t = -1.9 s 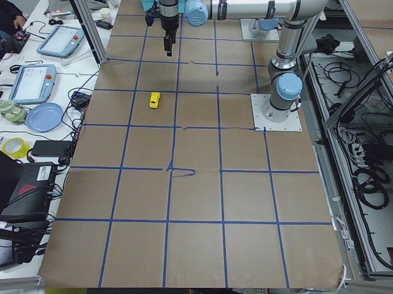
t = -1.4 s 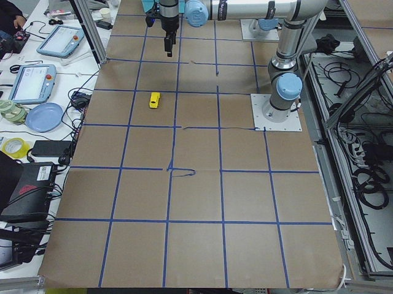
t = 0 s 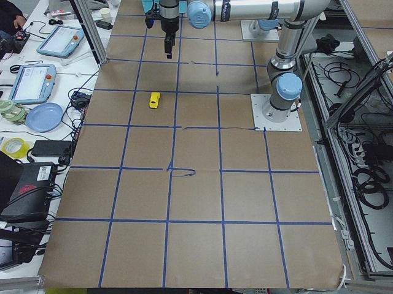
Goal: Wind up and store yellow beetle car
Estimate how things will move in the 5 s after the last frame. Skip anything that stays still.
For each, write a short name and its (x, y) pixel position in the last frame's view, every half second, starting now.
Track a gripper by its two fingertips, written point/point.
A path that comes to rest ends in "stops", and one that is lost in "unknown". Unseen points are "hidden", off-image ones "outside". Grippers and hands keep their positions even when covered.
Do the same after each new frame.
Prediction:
robot's left gripper: (170, 59)/(173, 47) (172, 61)/(174, 49) (172, 61)/(174, 49) (173, 60)/(175, 48) (173, 60)/(175, 48) (173, 60)/(175, 48) (173, 60)/(175, 48) (172, 62)/(174, 50) (169, 67)/(167, 54) (164, 78)/(153, 69) (159, 90)/(145, 85)

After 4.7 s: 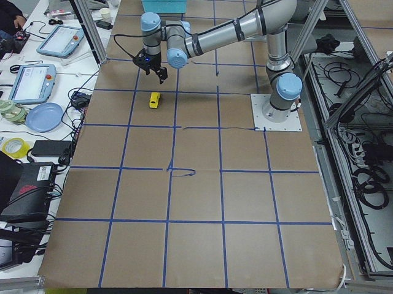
yellow beetle toy car: (155, 100) (155, 100) (155, 100) (154, 100) (153, 100) (152, 96) (152, 83) (152, 78) (153, 79) (151, 86) (149, 95)
robot's left gripper: (161, 84)/(149, 76) (160, 93)/(145, 88) (160, 101)/(145, 97) (160, 100)/(145, 99) (160, 100)/(147, 99) (157, 100)/(149, 99) (154, 84)/(147, 84) (157, 74)/(150, 74) (157, 78)/(150, 78) (155, 86)/(148, 85) (154, 95)/(146, 94)

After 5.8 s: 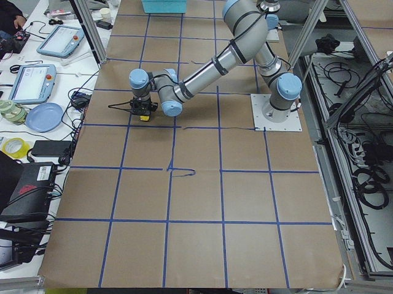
yellow beetle toy car: (146, 113) (146, 112) (145, 109) (144, 106) (144, 102) (146, 97) (148, 91) (147, 97) (146, 105) (145, 111) (145, 118)
robot's left gripper: (150, 113)/(142, 112) (152, 110)/(137, 109) (152, 110)/(137, 109) (148, 109)/(140, 109) (147, 93)/(139, 93) (151, 84)/(144, 84) (152, 88)/(145, 87) (151, 93)/(144, 92) (150, 103)/(143, 101) (149, 111)/(142, 110) (149, 117)/(141, 117)

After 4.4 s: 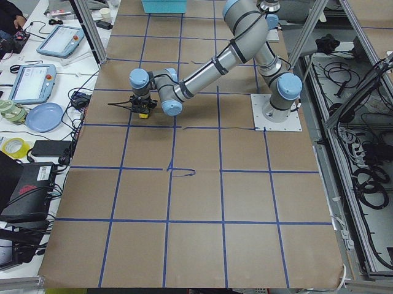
yellow beetle toy car: (145, 110) (145, 117) (145, 121) (146, 100) (148, 78) (150, 49) (152, 19) hidden hidden hidden hidden
robot's left gripper: (149, 109)/(142, 108) (149, 116)/(141, 115) (149, 121)/(141, 121) (149, 120)/(138, 121) (149, 116)/(132, 115) (146, 106)/(133, 97) (146, 89)/(140, 77) (156, 72)/(156, 59) (164, 63)/(166, 50) (171, 60)/(173, 47) (173, 59)/(176, 46)
robot's right gripper: outside outside outside outside outside outside outside outside (165, 0)/outside (159, 9)/(147, 6) (157, 15)/(145, 14)

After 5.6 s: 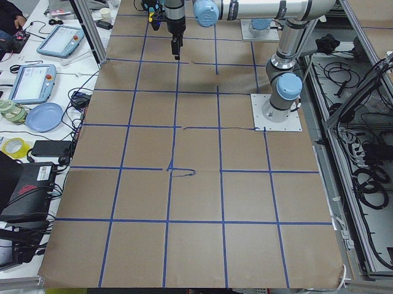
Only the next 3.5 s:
robot's right gripper: (156, 17)/(150, 16) (158, 3)/(152, 2) outside outside outside outside outside outside

